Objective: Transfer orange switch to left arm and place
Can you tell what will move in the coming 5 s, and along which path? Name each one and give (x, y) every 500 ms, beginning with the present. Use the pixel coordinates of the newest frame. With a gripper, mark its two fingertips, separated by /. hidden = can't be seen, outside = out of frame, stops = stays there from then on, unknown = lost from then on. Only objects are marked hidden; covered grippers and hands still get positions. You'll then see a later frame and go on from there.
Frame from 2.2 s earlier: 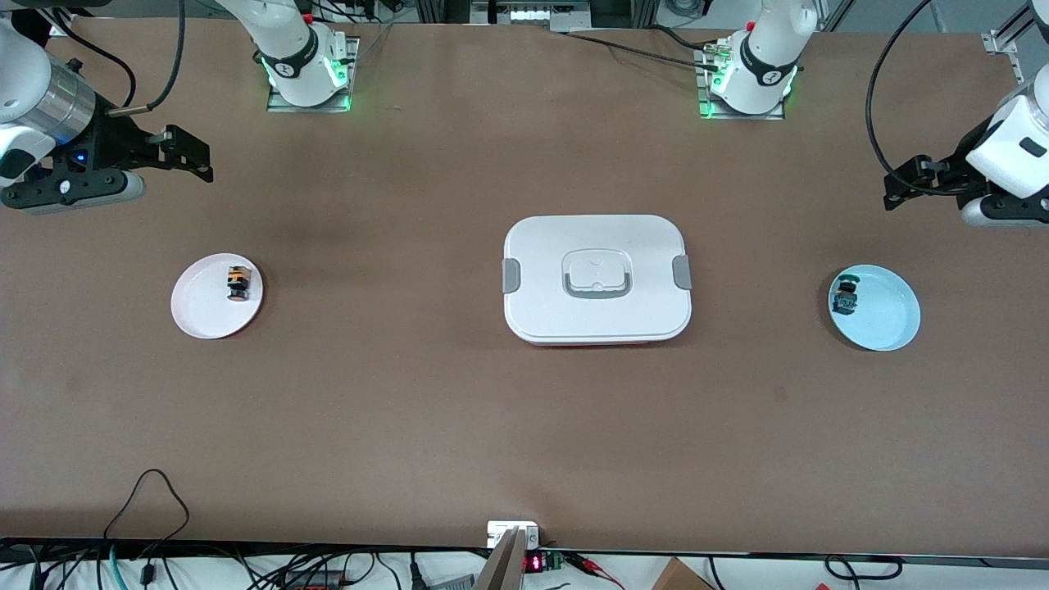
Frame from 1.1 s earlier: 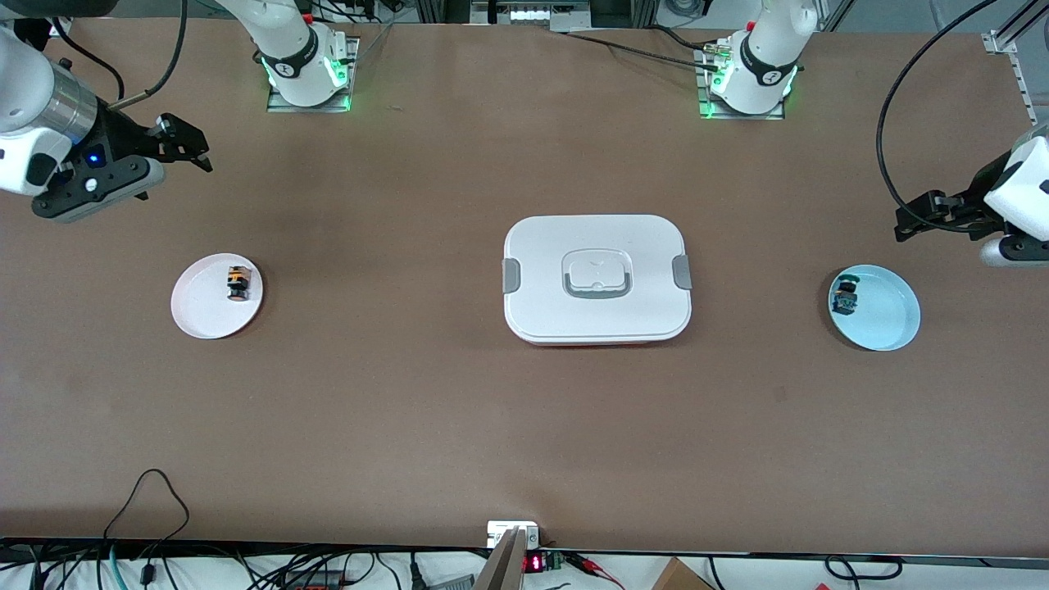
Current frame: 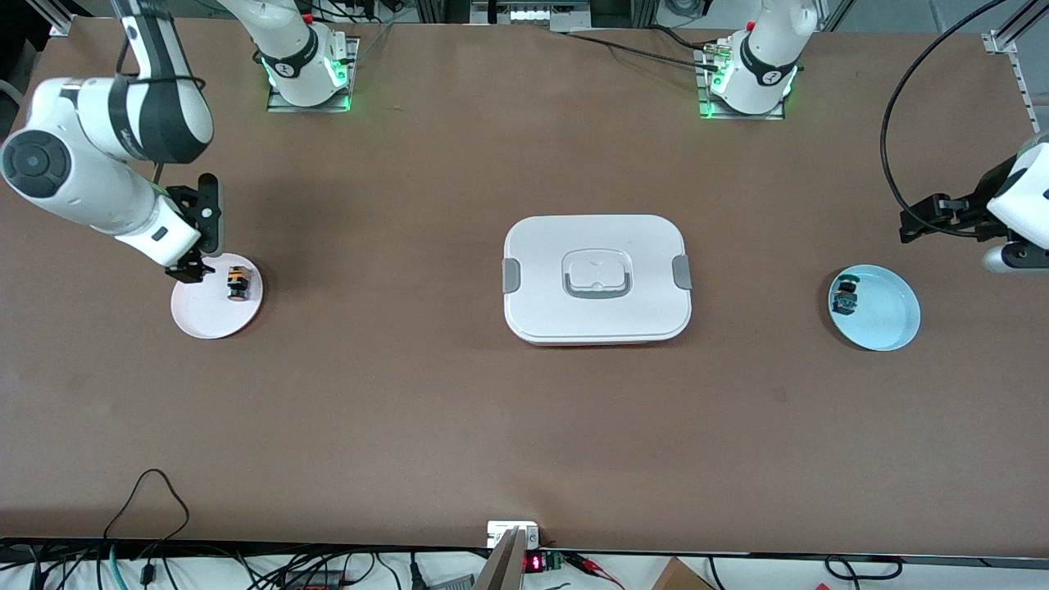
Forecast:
orange and black switch: (238, 282) (238, 282) (238, 282) (238, 282) (238, 282) (238, 282) (238, 282) (260, 272) (290, 260) (339, 244) (429, 221)
robot's right gripper: (207, 270)/(207, 222) (215, 288)/(209, 246) (220, 289)/(216, 248) (225, 296)/(223, 256) (228, 301)/(227, 262) (233, 306)/(233, 267) (236, 306)/(236, 268) (240, 308)/(239, 279) (251, 290)/(243, 257) (352, 261)/(342, 226) (445, 239)/(435, 201)

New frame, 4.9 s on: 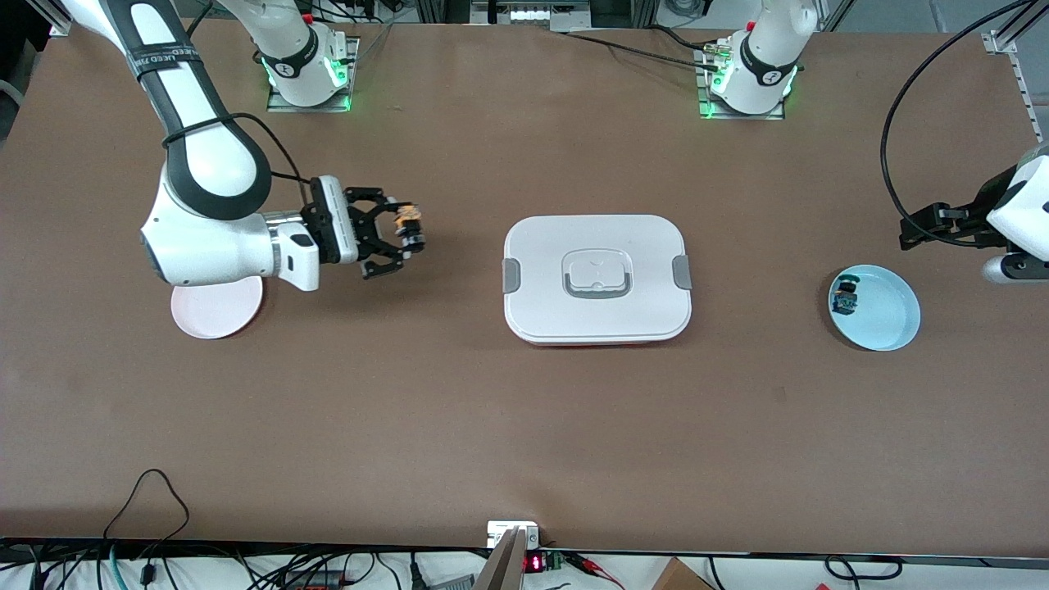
orange and black switch: (410, 228) (481, 202) (529, 186) (560, 182) (587, 179) stops
robot's left gripper: (904, 244)/(973, 242) (897, 224)/(964, 222) (839, 218)/(901, 222) (799, 174)/(848, 184) (773, 169)/(806, 180) (761, 172)/(769, 185) (706, 179)/(704, 193) (657, 182)/(660, 194) (611, 163)/(616, 179) (592, 162)/(598, 181) (576, 164)/(579, 174)
robot's right gripper: (421, 246)/(411, 209) (498, 224)/(489, 181) (542, 211)/(535, 165) (586, 194)/(581, 147) (600, 201)/(595, 155) stops

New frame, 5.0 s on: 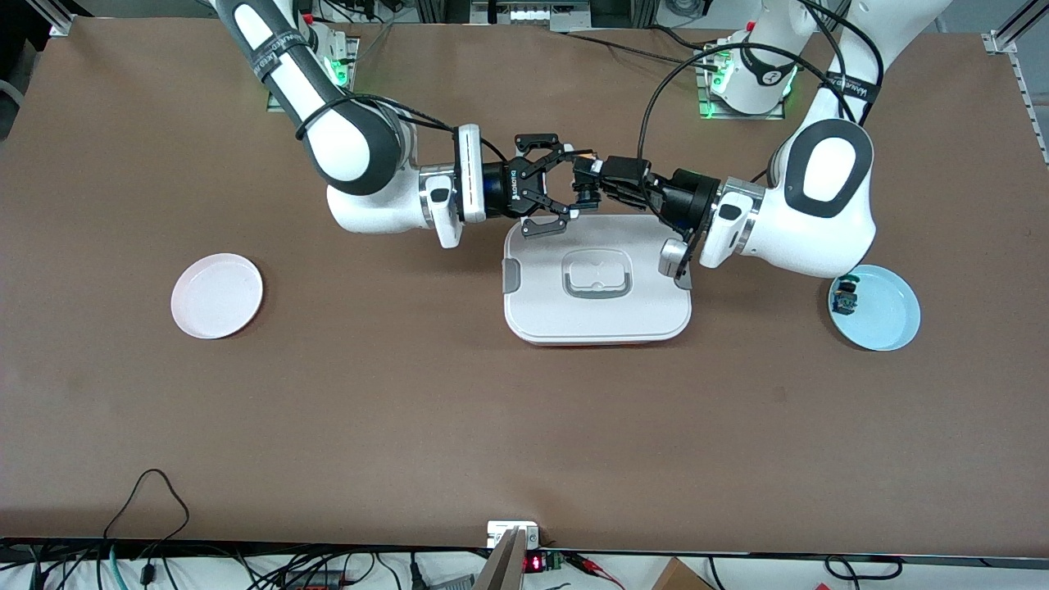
orange and black switch: (587, 179) (587, 179) (590, 181) (609, 191) (668, 210) hidden hidden hidden hidden hidden (890, 326)
robot's left gripper: (576, 164)/(579, 174) (575, 165)/(578, 174) (578, 169)/(581, 177) (598, 176)/(604, 185) (659, 191)/(670, 204) (747, 226)/(759, 241) (828, 277)/(835, 295) (894, 316)/(895, 333) (915, 316)/(916, 332) (897, 319)/(898, 334) (898, 315)/(899, 338)
robot's right gripper: (599, 203)/(595, 157) (599, 203)/(595, 157) (582, 224)/(578, 163) (482, 236)/(468, 175) (358, 216)/(336, 159) (230, 193)/(212, 128) (155, 152)/(170, 84) (182, 167)/(234, 122) (149, 238)/(204, 206) (168, 216)/(225, 204) (153, 203)/(214, 196)

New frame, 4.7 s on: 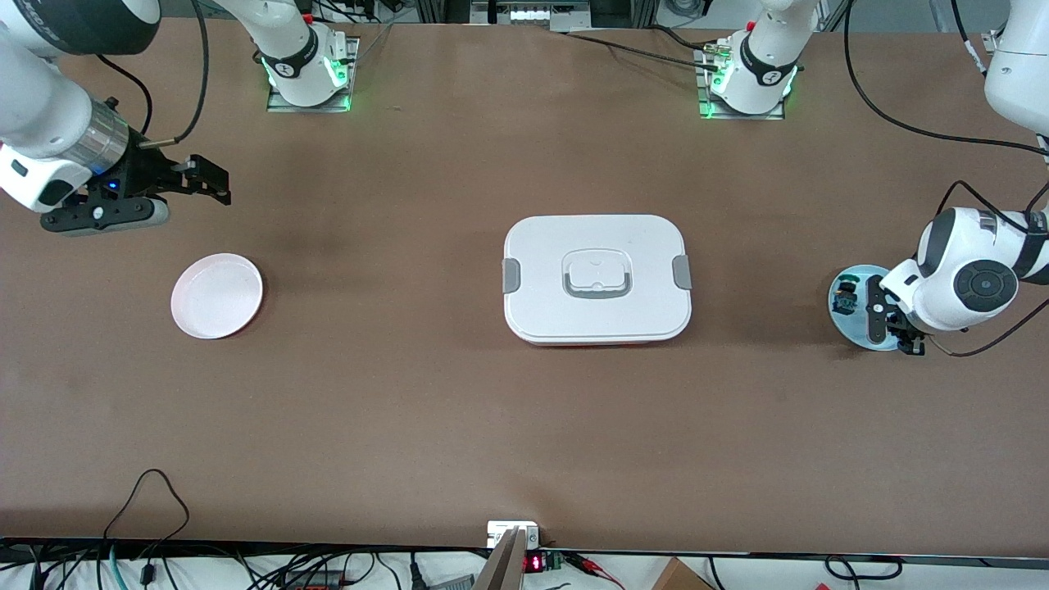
robot's left gripper: (897, 319)/(898, 334) (899, 308)/(900, 344) (918, 291)/(921, 337) (924, 260)/(934, 313) (900, 226)/(926, 276) (862, 204)/(899, 252) (831, 197)/(872, 242) (805, 212)/(863, 234) (816, 235)/(876, 244) (805, 210)/(867, 218) (810, 199)/(873, 206)
robot's right gripper: (166, 208)/(225, 200) (150, 203)/(212, 196) (140, 202)/(204, 195) (140, 204)/(204, 196) (141, 204)/(205, 197) (153, 203)/(218, 194) stops

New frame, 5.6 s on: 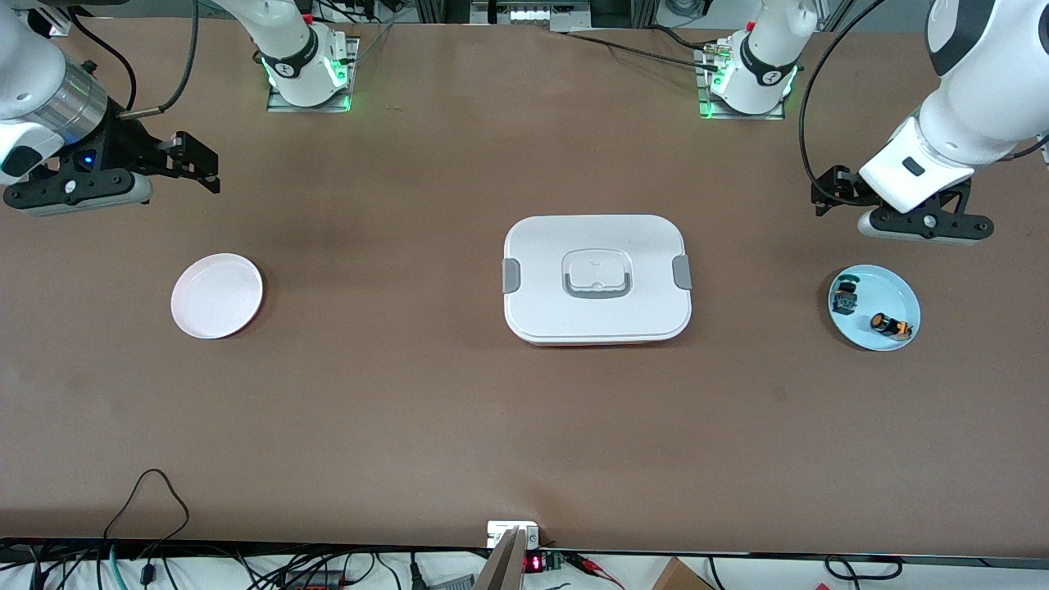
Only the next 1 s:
robot's left gripper: (820, 211)/(884, 217) (823, 238)/(887, 243) (823, 246)/(886, 254)

